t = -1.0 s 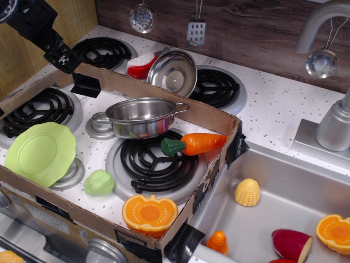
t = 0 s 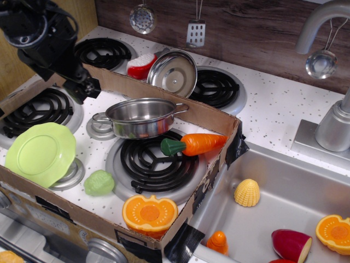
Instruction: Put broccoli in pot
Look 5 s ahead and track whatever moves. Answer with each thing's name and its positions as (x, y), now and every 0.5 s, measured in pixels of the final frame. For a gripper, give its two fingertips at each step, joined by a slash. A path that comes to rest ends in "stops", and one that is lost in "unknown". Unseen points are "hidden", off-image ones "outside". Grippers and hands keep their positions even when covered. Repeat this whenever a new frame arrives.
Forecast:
light green toy broccoli: (99, 183) (99, 183) (99, 183) (99, 183) (99, 183) (100, 187) (94, 188) (82, 161) (74, 108) (94, 91) (126, 84)
black robot gripper: (80, 103)/(95, 97) (44, 119)/(85, 132) (42, 164)/(88, 181) (65, 169)/(107, 187) (80, 175)/(120, 191) (84, 189)/(120, 203) (83, 196)/(108, 205) (69, 169)/(97, 178) (60, 116)/(90, 125) (81, 99)/(108, 106) (114, 91)/(138, 100)

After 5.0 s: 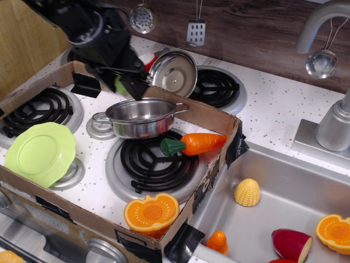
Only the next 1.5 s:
light green toy broccoli: (126, 84) (145, 104) (136, 107) (136, 107)
black robot gripper: (114, 91)/(138, 100) (127, 95)/(156, 104) (126, 98)/(159, 107) (126, 98)/(159, 107)

